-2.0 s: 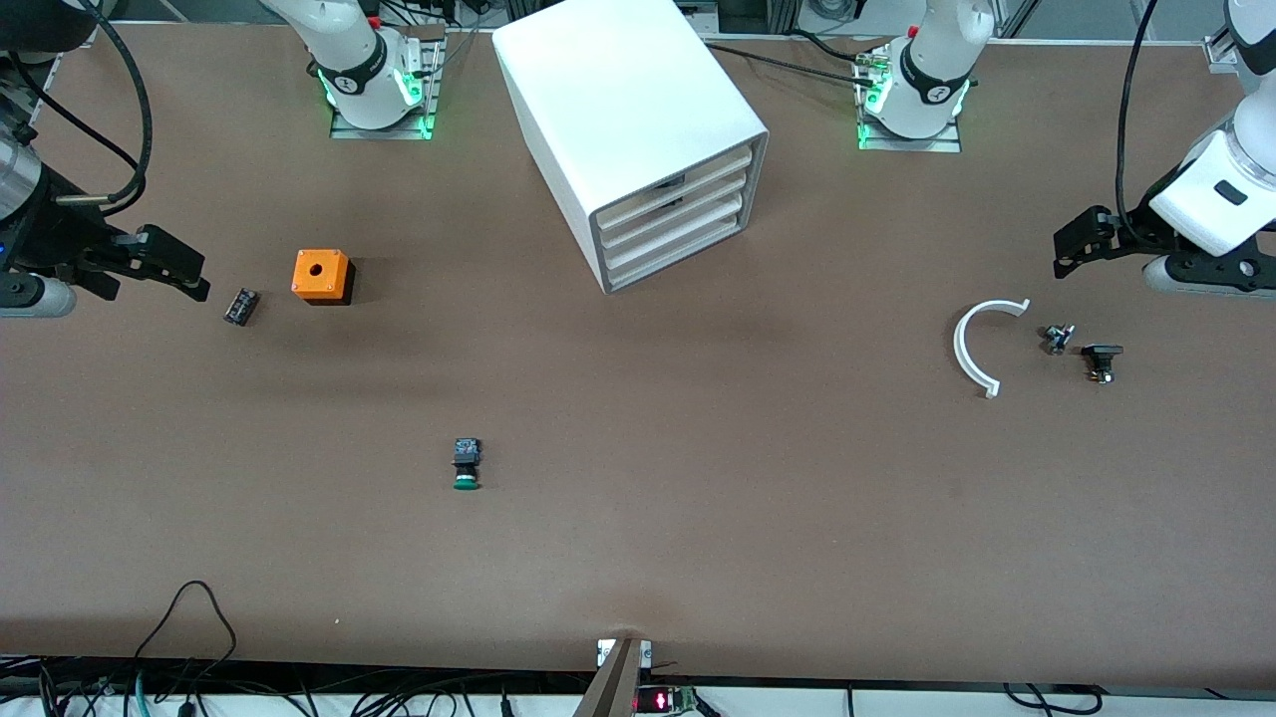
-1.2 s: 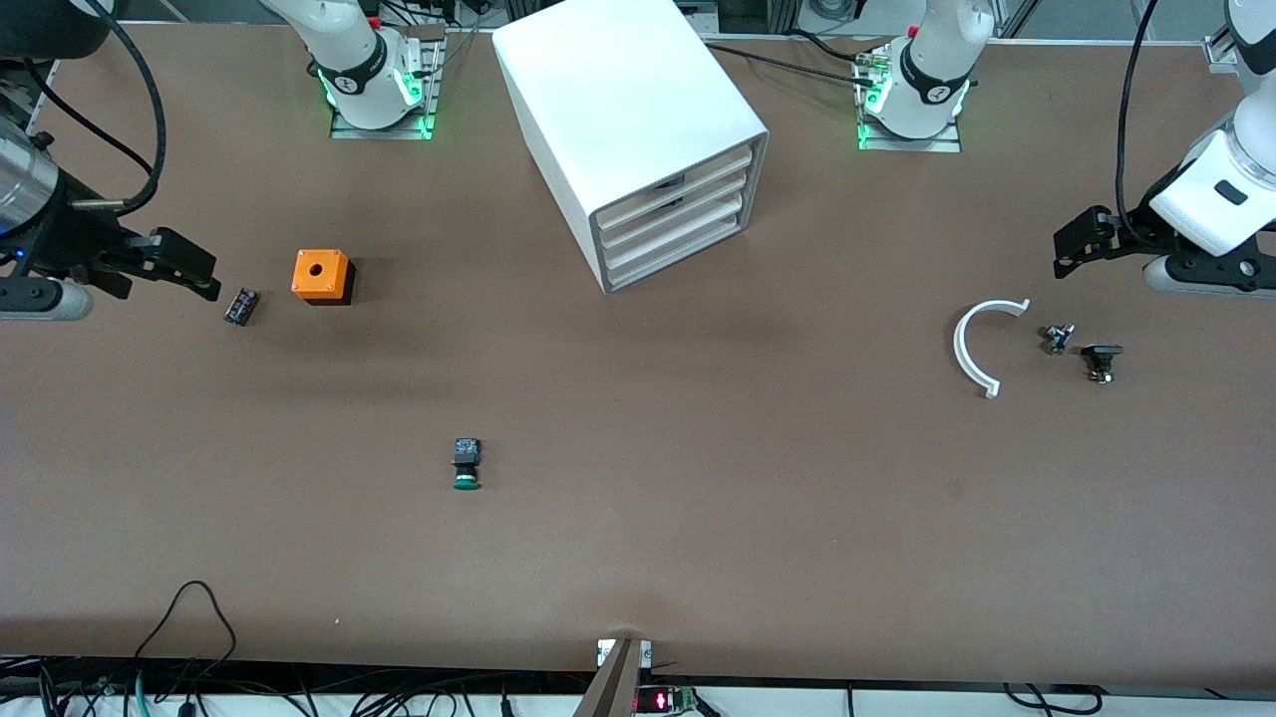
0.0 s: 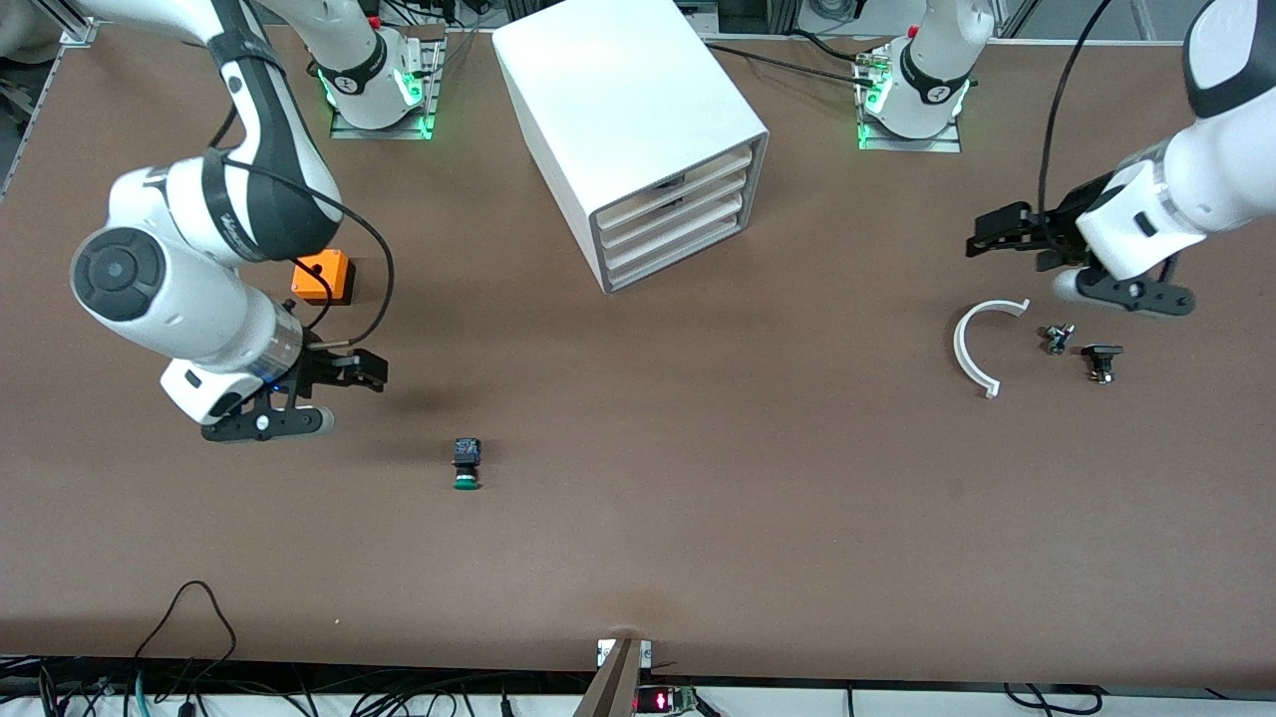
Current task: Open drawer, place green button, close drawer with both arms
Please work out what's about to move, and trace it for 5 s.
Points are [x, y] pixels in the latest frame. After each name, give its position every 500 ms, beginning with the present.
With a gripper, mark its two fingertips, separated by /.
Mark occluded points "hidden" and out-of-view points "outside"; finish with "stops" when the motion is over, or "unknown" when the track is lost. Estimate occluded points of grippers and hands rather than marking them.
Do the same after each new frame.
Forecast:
green push button: [467, 464] [467, 464] [467, 464] [467, 464] [467, 464] [467, 464] [474, 459] [483, 454] [508, 446] [559, 416] [616, 368]
white bottom drawer: [652, 215] [652, 215] [652, 215] [652, 215] [652, 215] [652, 215] [656, 218] [660, 222] [674, 237] [688, 255] [697, 266]
robot's left gripper: [967, 250]/[1031, 264] [845, 251]/[889, 272] [756, 272]/[781, 299] [730, 264]/[738, 289] [701, 244]/[706, 260] [691, 231]/[695, 245] [687, 224]/[688, 229] [689, 228]/[691, 233] [716, 269]/[718, 273] [729, 300]/[731, 305] [744, 307]/[749, 318]
robot's right gripper: [311, 392]/[377, 386] [367, 422]/[427, 415] [410, 441]/[465, 435] [429, 452]/[481, 447] [439, 451]/[487, 449] [453, 452]/[478, 451] [456, 452]/[478, 452] [465, 441]/[489, 445] [496, 425]/[520, 432] [561, 389]/[585, 398] [621, 339]/[643, 352]

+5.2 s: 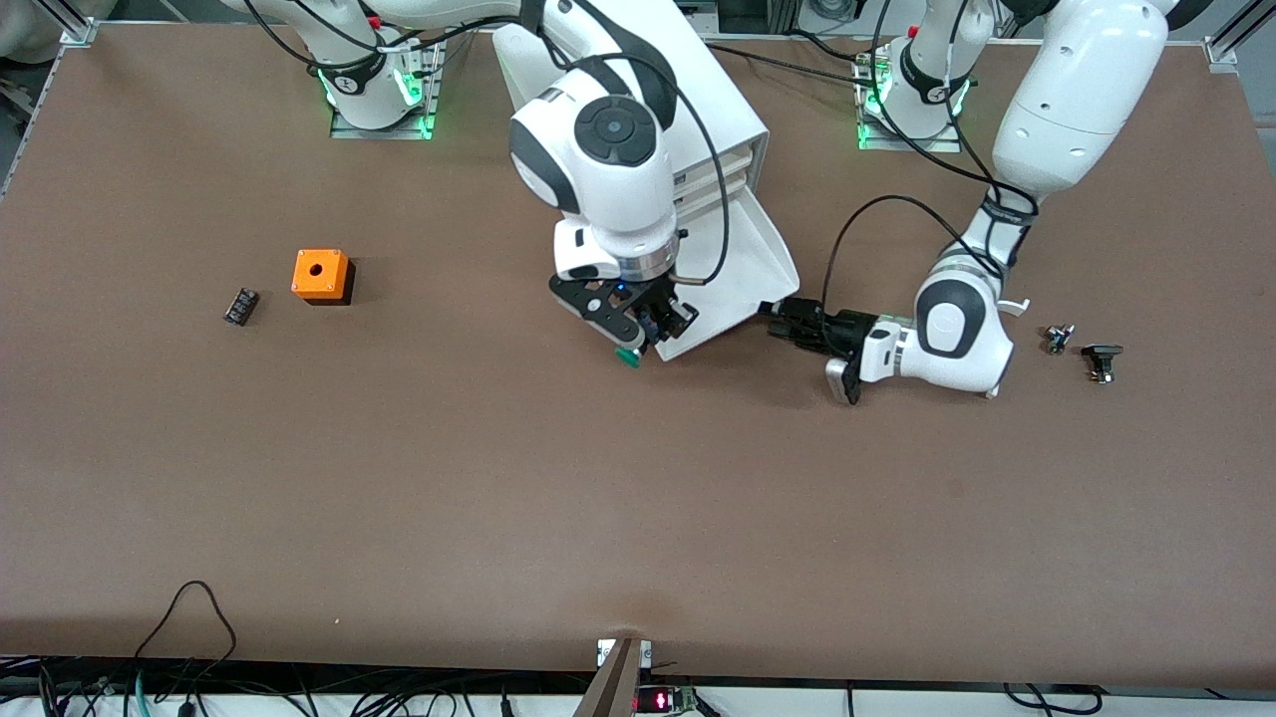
green push button: [640, 345] [663, 333] [685, 321] [708, 309] [712, 309] [714, 309] [714, 309] [714, 309] [714, 309] [714, 309] [706, 300]
robot's left gripper: [760, 310]/[770, 328] [822, 318]/[841, 338] [863, 328]/[899, 339] [935, 342]/[997, 351] [1038, 368]/[1120, 375] [1056, 369]/[1141, 374] [1054, 362]/[1139, 367] [1042, 338]/[1124, 344] [915, 342]/[981, 344] [801, 383]/[854, 370] [746, 362]/[794, 345]
robot's right gripper: [645, 319]/[666, 334] [682, 287]/[699, 306] [705, 294]/[717, 313] [716, 296]/[726, 315] [719, 289]/[731, 311] [708, 293]/[732, 336] [669, 323]/[695, 371] [588, 332]/[618, 385] [446, 359]/[493, 403] [299, 354]/[361, 377] [226, 312]/[299, 320]

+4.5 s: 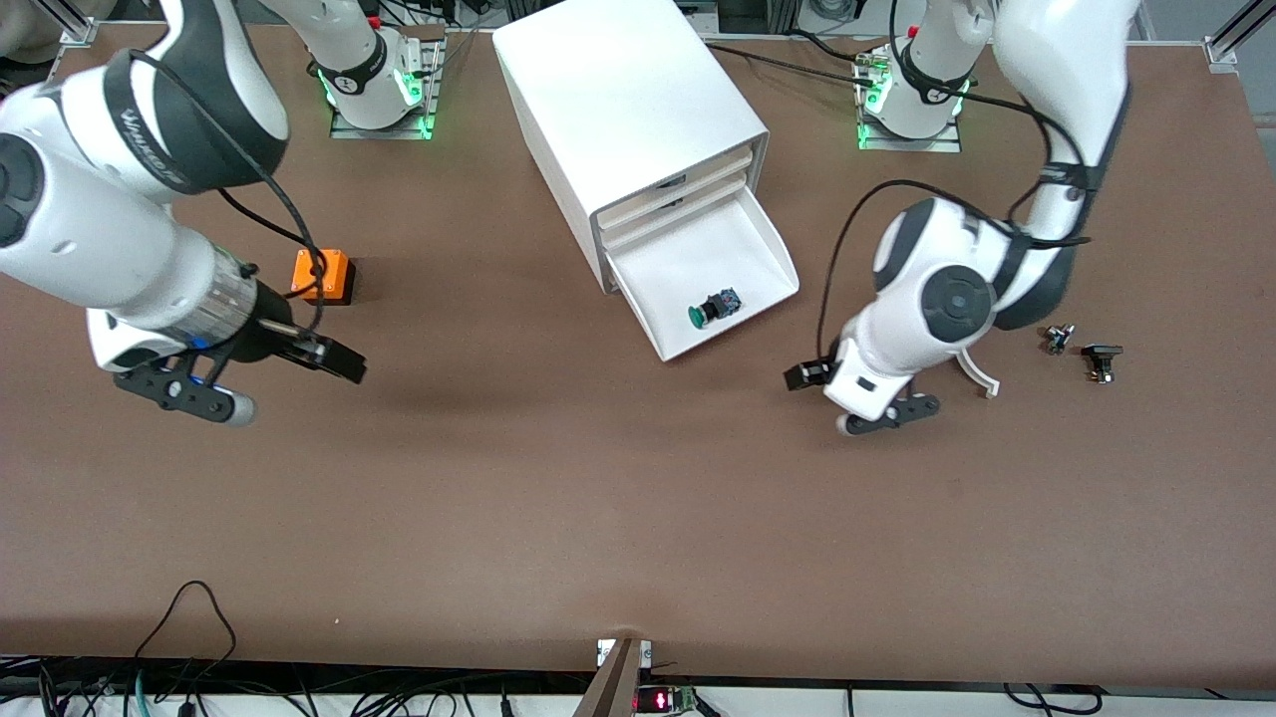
green push button: [714, 309] [706, 300] [698, 291] [692, 283] hidden hidden hidden hidden hidden hidden hidden
white bottom drawer: [702, 271] [694, 262] [687, 253] [678, 243] [667, 231] [655, 219] stops
robot's left gripper: [797, 383]/[850, 370] [745, 363]/[792, 345] [725, 345]/[770, 328] [695, 309]/[741, 295] [678, 274]/[724, 261] [667, 256]/[714, 241] [665, 250]/[712, 236] [664, 251]/[711, 236] [741, 297]/[798, 285] [845, 327]/[910, 324] [965, 330]/[1037, 341]
robot's right gripper: [295, 353]/[358, 375] [224, 311]/[297, 318] [176, 284]/[254, 287] [159, 267]/[238, 269] stops

